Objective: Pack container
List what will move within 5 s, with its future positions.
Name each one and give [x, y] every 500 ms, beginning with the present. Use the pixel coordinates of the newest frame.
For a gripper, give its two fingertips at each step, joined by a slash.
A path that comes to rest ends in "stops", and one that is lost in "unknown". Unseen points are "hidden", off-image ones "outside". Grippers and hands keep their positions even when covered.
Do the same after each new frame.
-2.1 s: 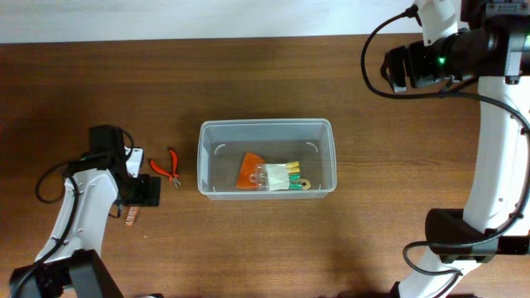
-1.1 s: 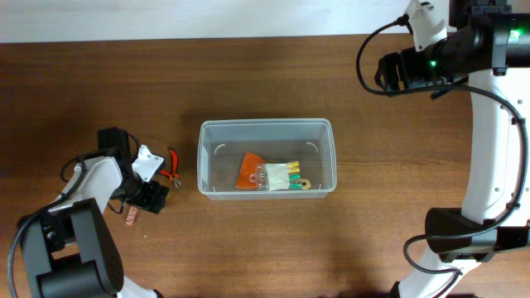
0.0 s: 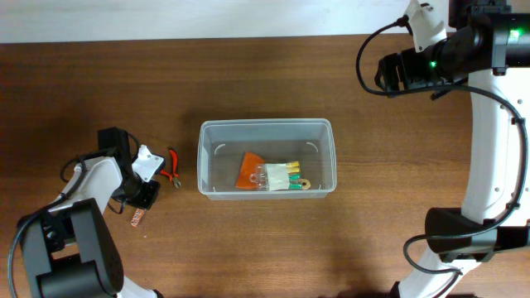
orange socket rail: [145, 204] [147, 206] [131, 142] hidden [256, 160] [254, 166] stops
robot's left gripper: [145, 201]/[150, 202] [146, 202]/[151, 203] [147, 119]/[152, 121] [261, 130]/[262, 136] [261, 153]/[263, 163] [255, 135]/[264, 161] [108, 109]/[156, 121] [126, 177]/[161, 161] [135, 182]/[164, 157] [142, 179]/[171, 154] [144, 191]/[172, 166]
robot's right gripper: [377, 81]/[420, 68] [377, 81]/[420, 68] [377, 81]/[421, 68] [377, 82]/[421, 69] [390, 79]/[436, 68] [481, 81]/outside [480, 79]/[528, 90] stops

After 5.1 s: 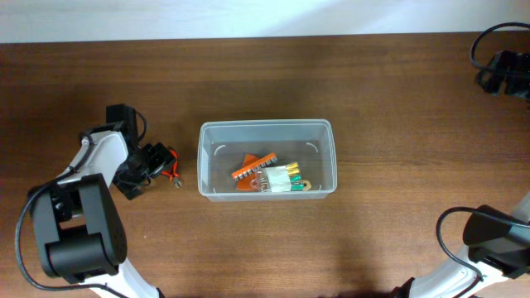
red-handled pliers: [168, 167] [168, 167] [167, 170] [171, 170] [178, 169] [189, 158] [216, 132] [243, 151] [234, 161] stops
robot's left gripper: [142, 192]/[170, 167] [140, 191]/[167, 166] [144, 187]/[160, 173] [164, 177]/[176, 168] [172, 173]/[175, 171] [157, 148]/[159, 147] [215, 123]/[217, 125] [243, 146]/[244, 148] [239, 150]/[248, 167] [226, 117]/[246, 147] [141, 37]/[184, 53]
robot's right gripper: [478, 78]/[524, 90] [478, 79]/[524, 90] [477, 79]/[524, 91] [477, 79]/[524, 91] [477, 79]/[524, 91] [477, 79]/[524, 91] [477, 79]/[523, 92] [477, 80]/[523, 92] [477, 80]/[523, 92] [432, 69]/[477, 69] [379, 1]/outside

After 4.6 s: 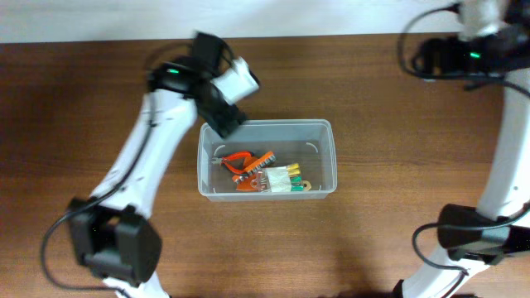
robot's left gripper: [211, 90]/[238, 120] [132, 42]/[176, 56] [111, 80]/[160, 88] [114, 149]/[163, 151] [118, 160]/[165, 161] [127, 190]/[171, 193] [128, 195]/[172, 198] stops
robot's right gripper: [409, 60]/[455, 53] [385, 14]/outside [421, 66]/[472, 57] [385, 149]/[434, 138] [382, 163]/[430, 152] [378, 167]/[422, 156] [385, 178]/[434, 168] [380, 180]/[432, 170] [387, 175]/[433, 177] [381, 180]/[426, 182] [381, 180]/[425, 182]

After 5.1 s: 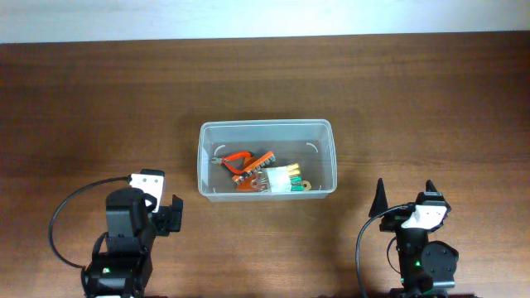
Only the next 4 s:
robot's left gripper: [128, 195]/[172, 198] [127, 195]/[172, 198] [125, 190]/[176, 196] [134, 178]/[182, 182] [146, 186]/[191, 191] [149, 185]/[194, 192] stops

